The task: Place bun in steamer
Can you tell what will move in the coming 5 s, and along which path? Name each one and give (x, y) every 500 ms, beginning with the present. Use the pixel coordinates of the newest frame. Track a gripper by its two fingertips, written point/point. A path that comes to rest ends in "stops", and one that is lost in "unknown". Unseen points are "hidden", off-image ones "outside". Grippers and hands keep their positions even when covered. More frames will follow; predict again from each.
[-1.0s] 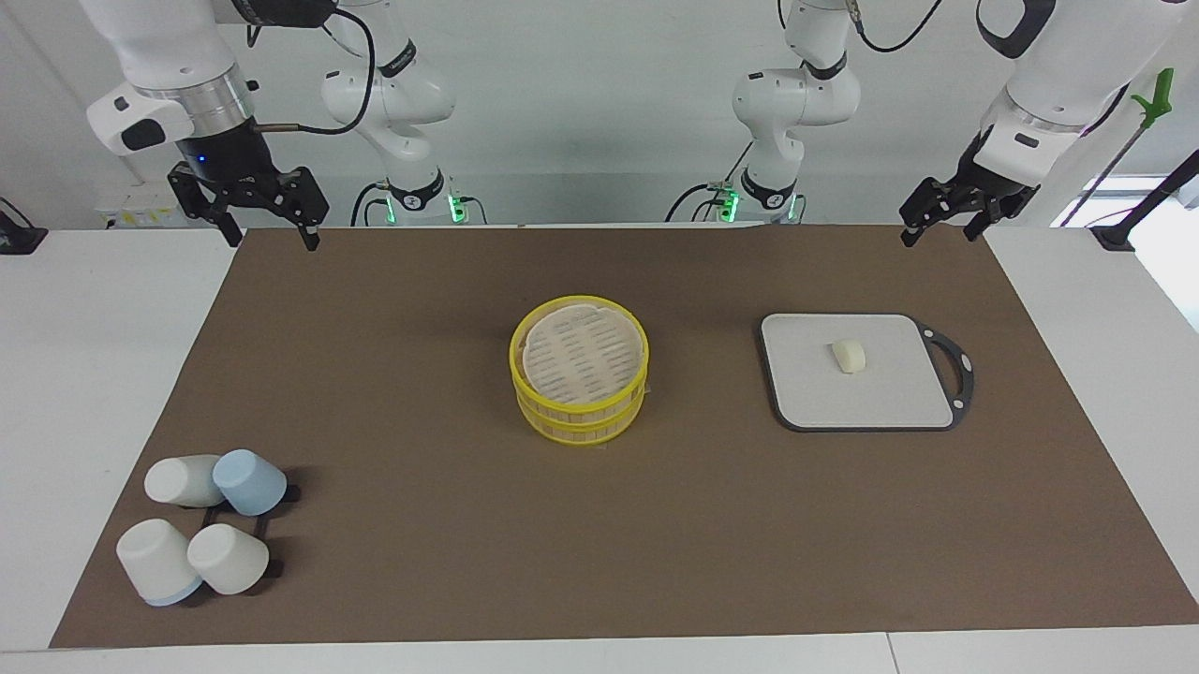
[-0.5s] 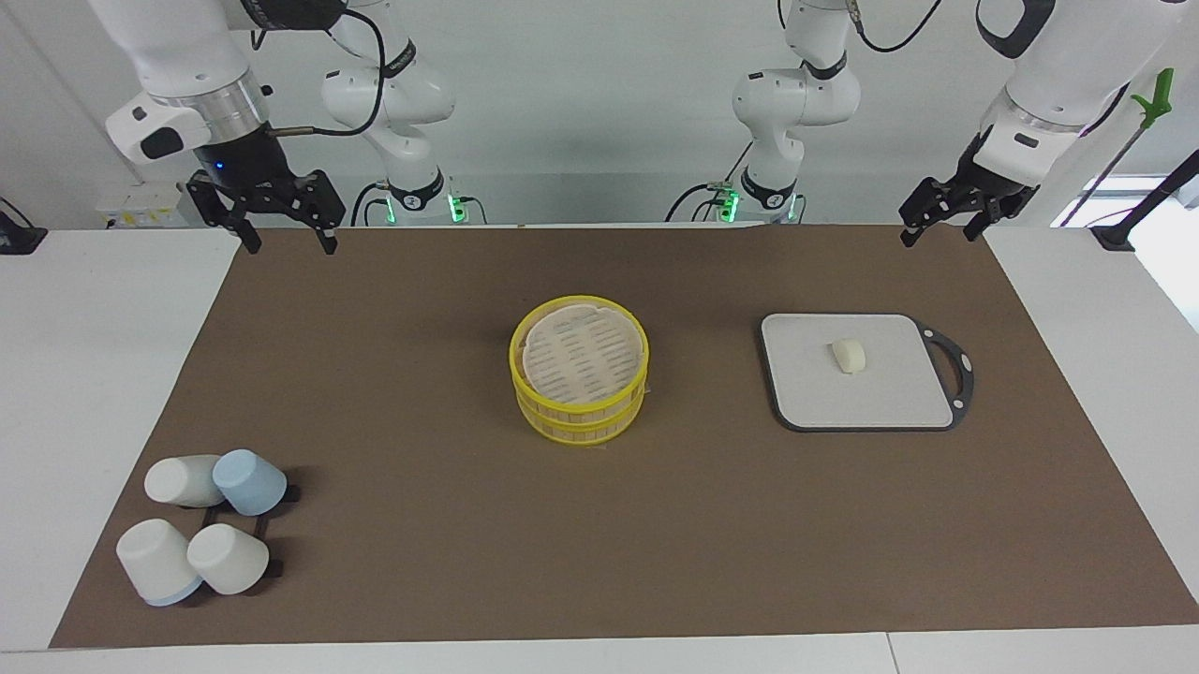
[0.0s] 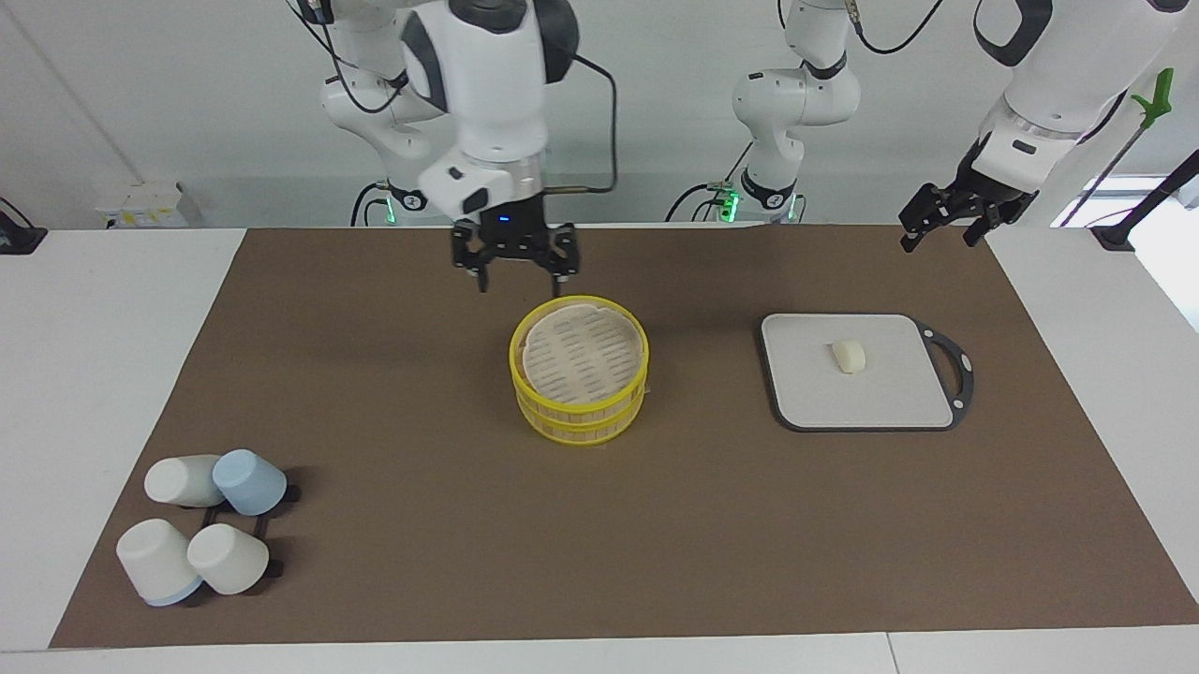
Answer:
yellow-rimmed woven steamer lid: (579, 358) (579, 358) (579, 358) (579, 358) (578, 358) (543, 360) (437, 378) (347, 385) (328, 391) (333, 393) (384, 393)
small white bun: (849, 354) (849, 354) (849, 354) (850, 356) (853, 359) (837, 349) (747, 337) (606, 353) (586, 367) stops
robot's left gripper: (910, 248)/(968, 242) (869, 311)/(918, 304) (835, 350)/(879, 344) (831, 359)/(867, 355) (840, 360)/(854, 358) (843, 349)/(858, 346) (721, 342)/(738, 336) (588, 357)/(605, 353) (574, 370)/(592, 367) (561, 369)/(611, 361) (720, 339)/(772, 322)
robot's right gripper: (489, 289)/(555, 294) (612, 342)/(671, 346) (615, 362)/(669, 364) (618, 347)/(666, 348) (639, 351)/(646, 351) (623, 341)/(629, 341) (510, 371)/(516, 371) (424, 376)/(430, 376) (410, 379)/(417, 379) (413, 382)/(419, 381) (446, 384)/(452, 383)

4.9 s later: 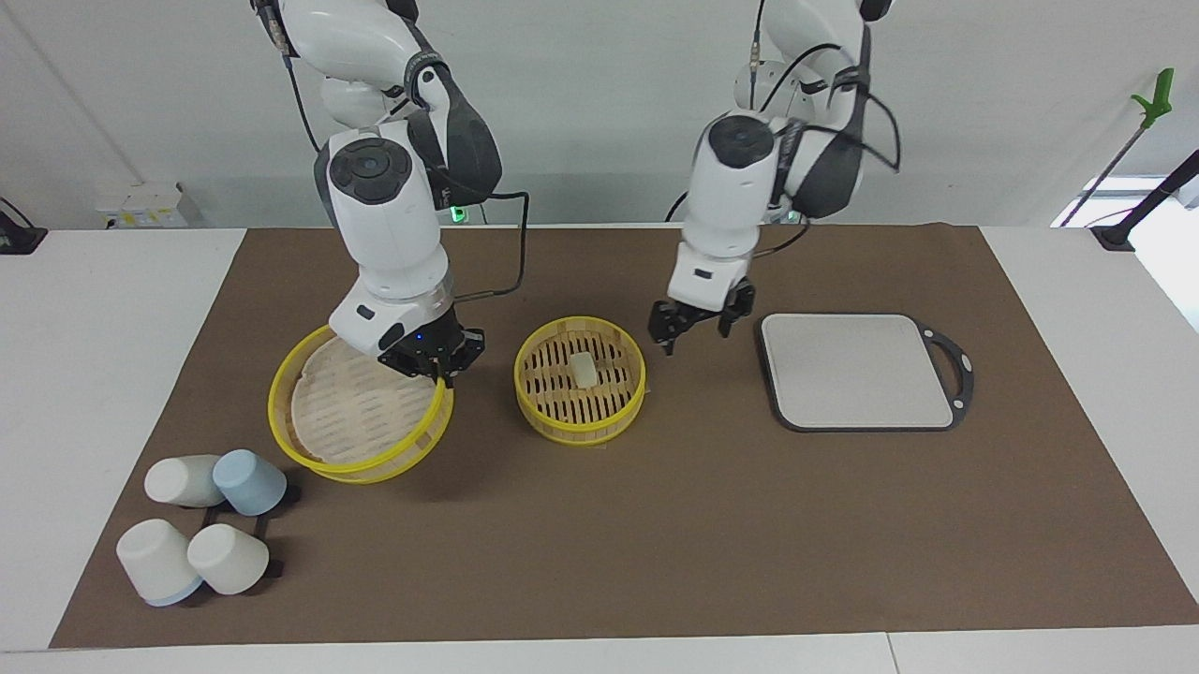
yellow-rimmed woven steamer lid: (360, 401) (478, 362) (581, 359) stops
robot's left gripper: (670, 352)/(721, 336) (859, 297)/(913, 283) (888, 259)/(945, 250) (885, 248)/(942, 239) stops
robot's right gripper: (440, 384)/(447, 384) (550, 352)/(556, 351) (647, 358)/(652, 358) (640, 365)/(645, 365) (642, 360)/(648, 360) (642, 358)/(649, 358) (627, 356)/(666, 355) (535, 347)/(598, 351) (326, 267)/(396, 275) (268, 239)/(335, 243) (254, 252)/(323, 256)

